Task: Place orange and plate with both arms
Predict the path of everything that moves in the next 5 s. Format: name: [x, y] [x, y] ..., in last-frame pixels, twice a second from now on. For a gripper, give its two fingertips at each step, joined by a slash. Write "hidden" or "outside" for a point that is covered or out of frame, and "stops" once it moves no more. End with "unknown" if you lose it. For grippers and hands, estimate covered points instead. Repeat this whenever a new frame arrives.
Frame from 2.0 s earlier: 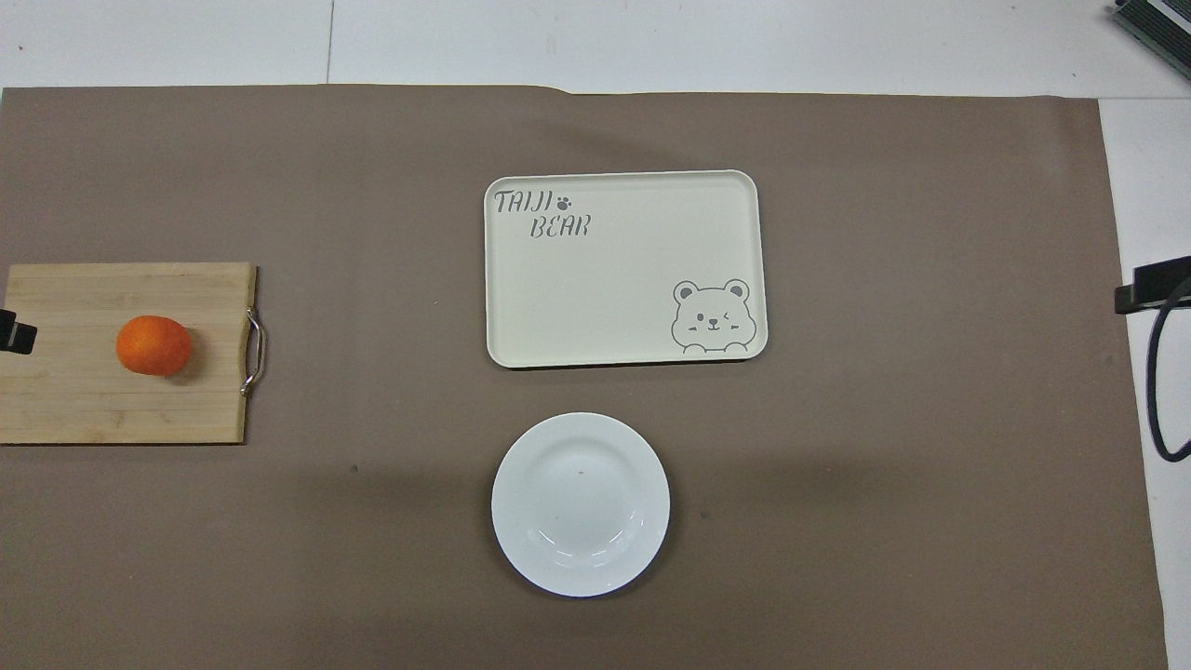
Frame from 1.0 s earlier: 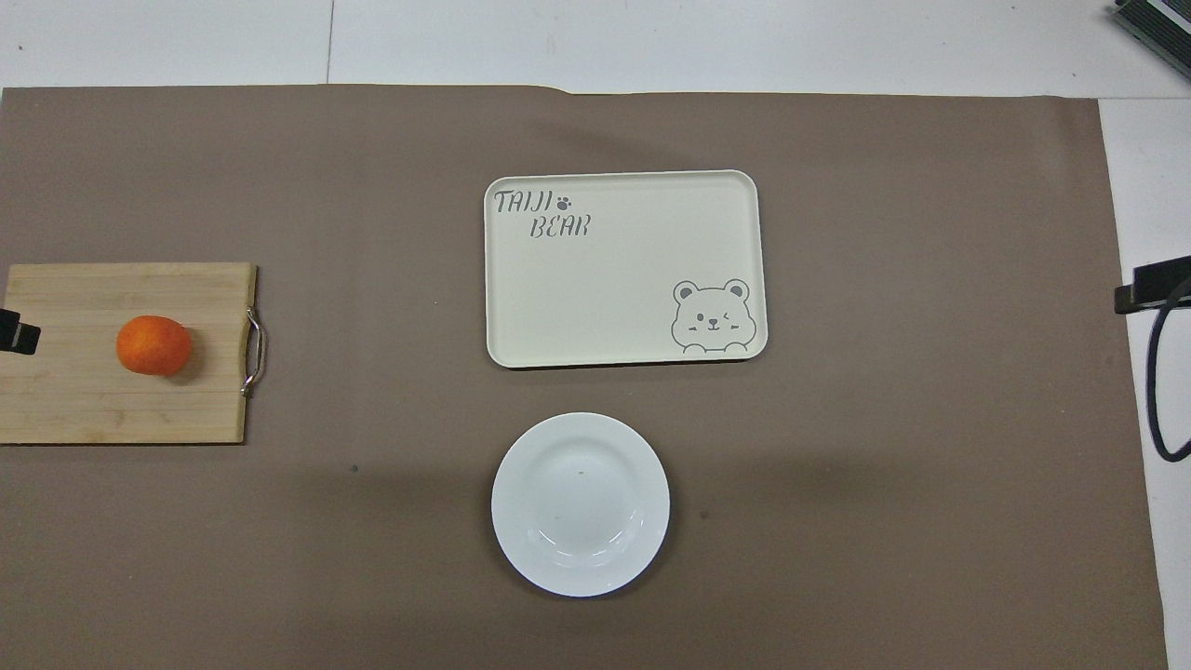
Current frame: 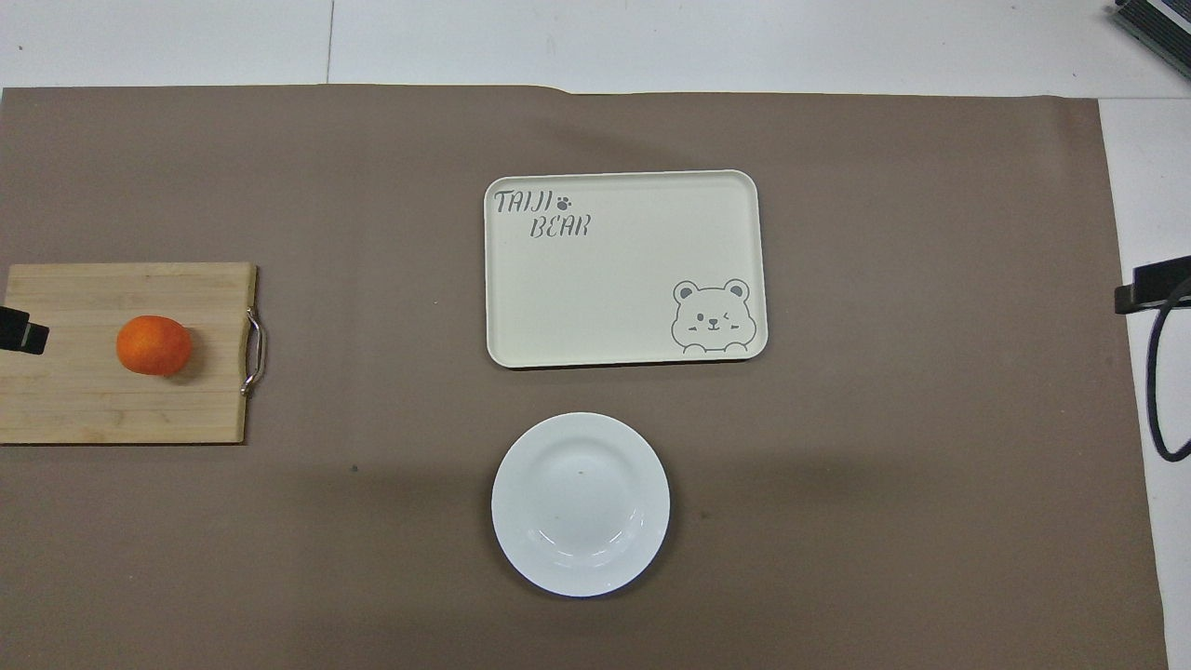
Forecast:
left gripper: [47, 331]/[43, 350] [47, 331]/[43, 350] [47, 331]/[43, 350] [47, 331]/[43, 350] [45, 317]/[42, 335] [67, 286]/[63, 305] [93, 271]/[91, 287] [135, 285]/[133, 299] [168, 311]/[167, 329] [180, 320]/[180, 338] [179, 320]/[179, 337]

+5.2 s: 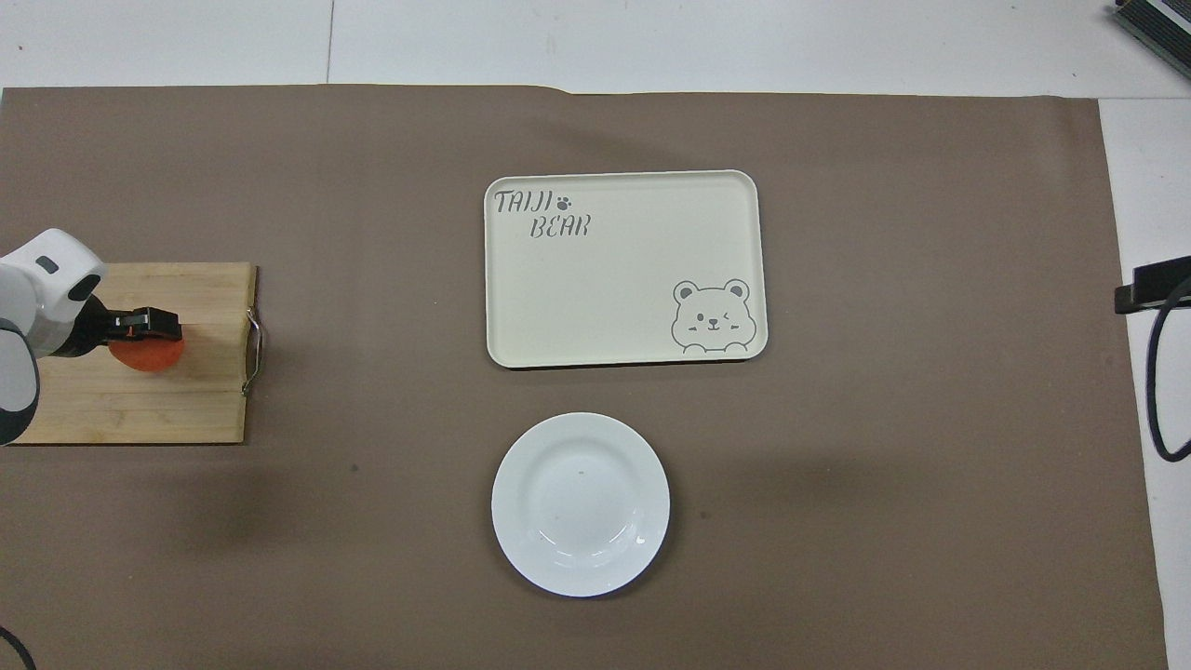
orange: [147, 341] [173, 317] [272, 336] [460, 389] hidden hidden [614, 497] [611, 480] [620, 492] [622, 502] [622, 502]
left gripper: [179, 320]/[179, 337] [206, 296]/[206, 315] [311, 312]/[309, 332] [512, 368]/[510, 387] [622, 465]/[620, 483] [649, 499]/[647, 518] [646, 464]/[644, 483] [524, 340]/[523, 361] [266, 240]/[262, 268] [71, 258]/[67, 281] [71, 318]/[65, 341]
right gripper: [1117, 290]/[1117, 311] [1117, 290]/[1117, 311] [1117, 290]/[1117, 311] [1117, 290]/[1117, 311] [1117, 290]/[1117, 311] [1117, 290]/[1117, 311] [1117, 290]/[1117, 311] [1117, 290]/[1117, 311] [1116, 291]/[1117, 312] [1099, 313]/[1101, 334] [1035, 382]/[1037, 400]

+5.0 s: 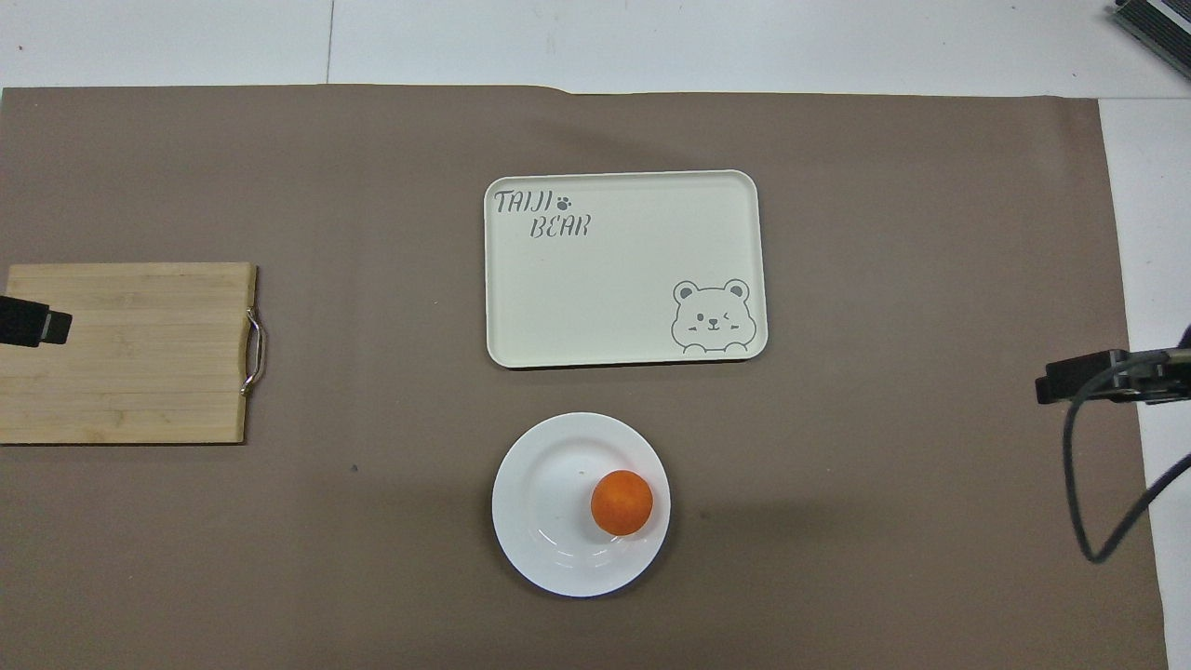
orange: [622, 502] [622, 502] [622, 502] [621, 503] [612, 516] [599, 534] [594, 533] [606, 520] [600, 488] [613, 396] [631, 303]
white round plate: [581, 504] [581, 504] [581, 504] [581, 504] [579, 504] [573, 508] [570, 509] [582, 495] [573, 459] [592, 365] [620, 277]
right gripper: [1037, 381]/[1038, 400] [892, 399]/[895, 421] [778, 438]/[780, 457] [682, 455]/[684, 471] [623, 471]/[624, 486] [603, 490]/[603, 503] [613, 497]/[614, 508] [630, 491]/[634, 503] [624, 458]/[628, 469] [643, 379]/[646, 390] [664, 296]/[668, 307]

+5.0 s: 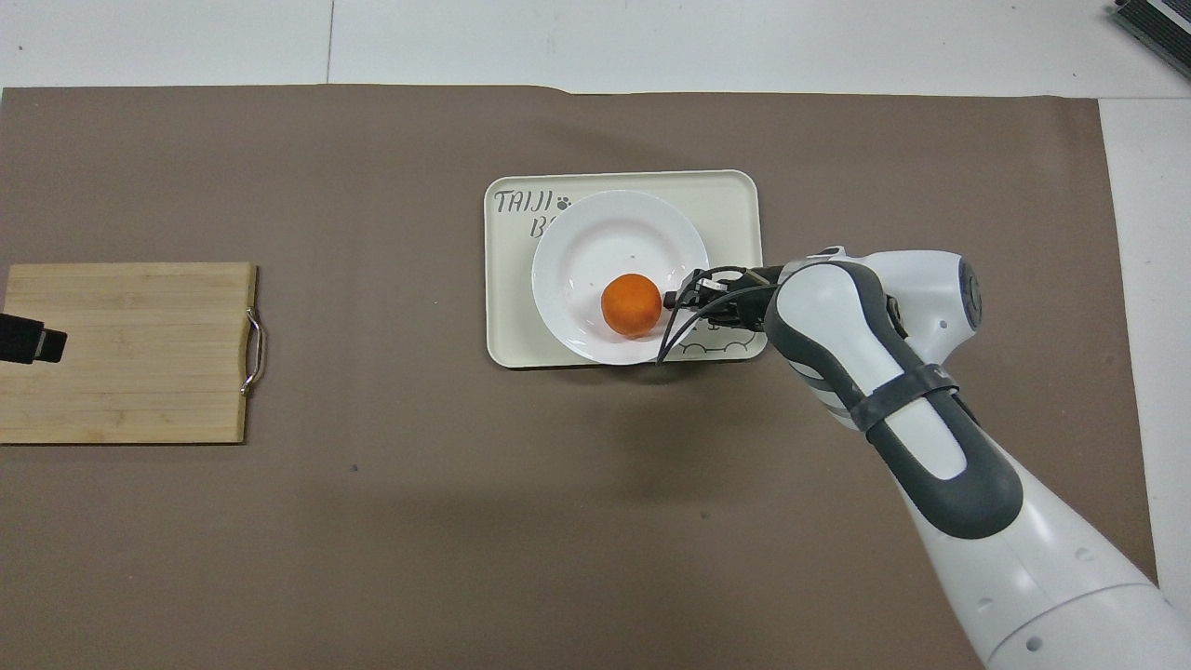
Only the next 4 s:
right gripper: [664, 296]/[668, 307] [658, 281]/[661, 292] [689, 236]/[688, 249] [783, 232]/[783, 247] [895, 244]/[895, 261] [985, 261]/[988, 279] [1039, 283]/[1043, 304] [1054, 287]/[1058, 309] [1069, 290]/[1073, 312]

